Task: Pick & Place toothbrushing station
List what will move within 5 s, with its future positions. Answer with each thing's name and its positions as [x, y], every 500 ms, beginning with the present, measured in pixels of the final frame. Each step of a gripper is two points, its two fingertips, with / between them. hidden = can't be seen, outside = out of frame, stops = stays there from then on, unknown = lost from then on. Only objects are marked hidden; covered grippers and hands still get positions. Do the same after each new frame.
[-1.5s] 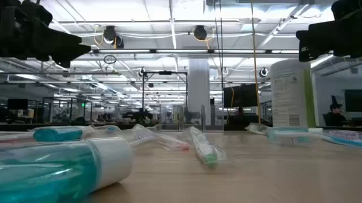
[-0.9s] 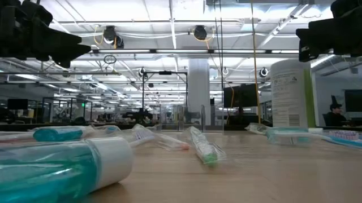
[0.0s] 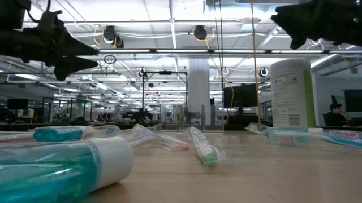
wrapped blue toothbrush: [75, 129] [75, 129] [75, 129] [74, 129] [72, 128] [95, 95] [125, 53] [148, 59] [169, 76] [177, 92] [178, 103]
robot's left gripper: [99, 64]/[99, 53] [95, 98]/[99, 97] [93, 123]/[99, 124] [92, 136]/[97, 137] [97, 134]/[97, 134] [125, 88]/[125, 87] [143, 32]/[143, 32] [164, 35]/[165, 34] [186, 57]/[186, 57] [189, 79]/[189, 79] [189, 89]/[190, 89]
robot's right gripper: [272, 13]/[269, 18] [235, 43]/[235, 46] [234, 44]/[234, 47] [234, 44]/[234, 47] [234, 44]/[234, 47] [234, 44]/[234, 47] [234, 44]/[234, 47] [233, 45]/[234, 48] [233, 46]/[234, 49] [233, 48]/[234, 51] [234, 50]/[234, 52]

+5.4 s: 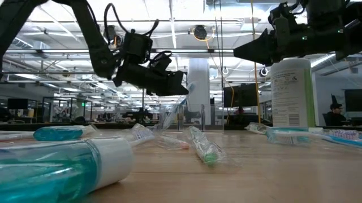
small blue mouthwash bottle: [63, 134] [63, 134] [63, 134] [63, 134] [63, 134] [62, 134] [62, 134] [59, 134] [71, 132] [135, 108] [176, 68]
robot's left gripper: [183, 92]/[188, 92] [162, 82]/[167, 80] [121, 91]/[126, 88] [92, 96]/[101, 89] [73, 116]/[85, 113] [72, 135]/[85, 134] [73, 135]/[86, 134] [73, 135]/[86, 135] [83, 134]/[91, 133] [156, 102]/[161, 97] [184, 49]/[188, 45]

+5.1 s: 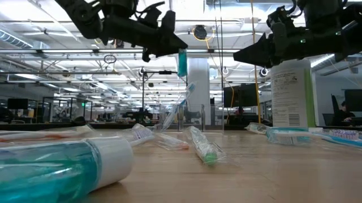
wrapped blue toothbrush: [179, 105] [179, 105] [174, 107] [172, 107] [168, 109] stops
small blue mouthwash bottle: [182, 59] [189, 84] [185, 99] [183, 105] [180, 112] [179, 116] stops
clear acrylic organizer: [192, 118] [192, 118] [189, 118] [186, 118] [182, 118] [179, 118] stops
robot's left gripper: [183, 50]/[187, 47] [189, 73]/[194, 71] [186, 88]/[191, 87] [184, 91]/[189, 91] [185, 100]/[190, 100] [179, 101]/[187, 101] [181, 98]/[189, 98] [181, 68]/[188, 66] [142, 56]/[147, 54] [120, 58]/[125, 55] [117, 56]/[123, 54]
robot's right gripper: [234, 55]/[234, 57] [233, 56]/[234, 58] [233, 56]/[234, 59] [233, 56]/[234, 59] [233, 56]/[234, 59] [233, 56]/[234, 59] [234, 57]/[234, 59] [234, 59]/[235, 61] [233, 62]/[234, 65] [229, 76]/[231, 78] [250, 107]/[254, 107]

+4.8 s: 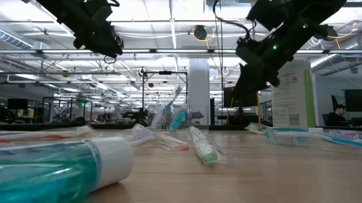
wrapped green toothbrush: [268, 130] [268, 130] [268, 130] [266, 130] [267, 130] [264, 131] [246, 111] [219, 61] [197, 41] [187, 65] [188, 88]
robot's left gripper: [117, 57]/[123, 54] [119, 54]/[125, 51] [121, 51]/[127, 49] [124, 48]/[129, 45] [125, 47]/[130, 43] stops
robot's right gripper: [236, 97]/[240, 99] [260, 116]/[264, 116] [263, 118]/[268, 118] [262, 124]/[268, 125] [260, 130]/[266, 130] [261, 135]/[264, 135] [240, 121]/[240, 122] [209, 39]/[210, 40] [191, 34]/[191, 34] [183, 67]/[183, 67] [185, 86]/[185, 86]

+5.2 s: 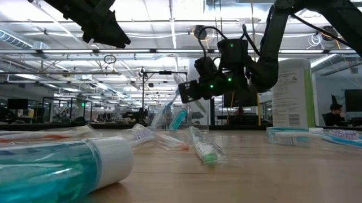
wrapped green toothbrush: [191, 95] [191, 99] [192, 102] [192, 106] stops
wrapped orange toothbrush: [41, 135] [41, 135] [41, 135] [41, 135] [41, 135] [40, 135] [40, 136] [50, 127] [111, 86] [157, 58] [165, 76]
robot's left gripper: [126, 46]/[131, 43] [126, 46]/[131, 43] [126, 46]/[131, 43] [128, 46]/[131, 41] [106, 63]/[106, 52] [73, 115]/[81, 114] [66, 138]/[76, 140] [76, 135]/[77, 135] [146, 70]/[146, 70] [169, 38]/[169, 38] [174, 58]/[174, 58]
robot's right gripper: [188, 92]/[188, 92] [184, 96]/[187, 95] [182, 90]/[188, 88] [177, 76]/[184, 73] [196, 65]/[200, 62] [197, 58]/[201, 56] [197, 58]/[201, 55] [197, 58]/[201, 56] [198, 59]/[202, 57] [200, 64]/[204, 63] [198, 64]/[200, 64]

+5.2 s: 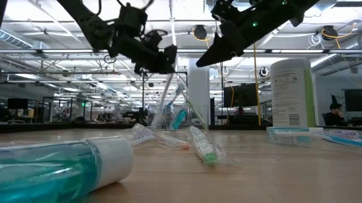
wrapped orange toothbrush: [166, 90] [162, 104] stops
small blue mouthwash bottle: [295, 134] [295, 134] [295, 134] [295, 134] [295, 134] [295, 134] [295, 134] [295, 134] [269, 112] [238, 85] [206, 59]
robot's left gripper: [174, 72]/[174, 72] [170, 92]/[171, 92] [165, 94]/[171, 94] [153, 71]/[162, 70] [141, 52]/[147, 49] [141, 55]/[146, 51] [144, 50]/[150, 45] stops
robot's right gripper: [198, 64]/[201, 65] [199, 66]/[201, 66] [196, 61]/[198, 61] [202, 69]/[204, 69] [252, 64]/[253, 67] [292, 104]/[287, 106] [315, 119]/[311, 122] [314, 135]/[311, 137] [316, 140]/[313, 140] [282, 106]/[279, 106] [218, 66]/[214, 65]

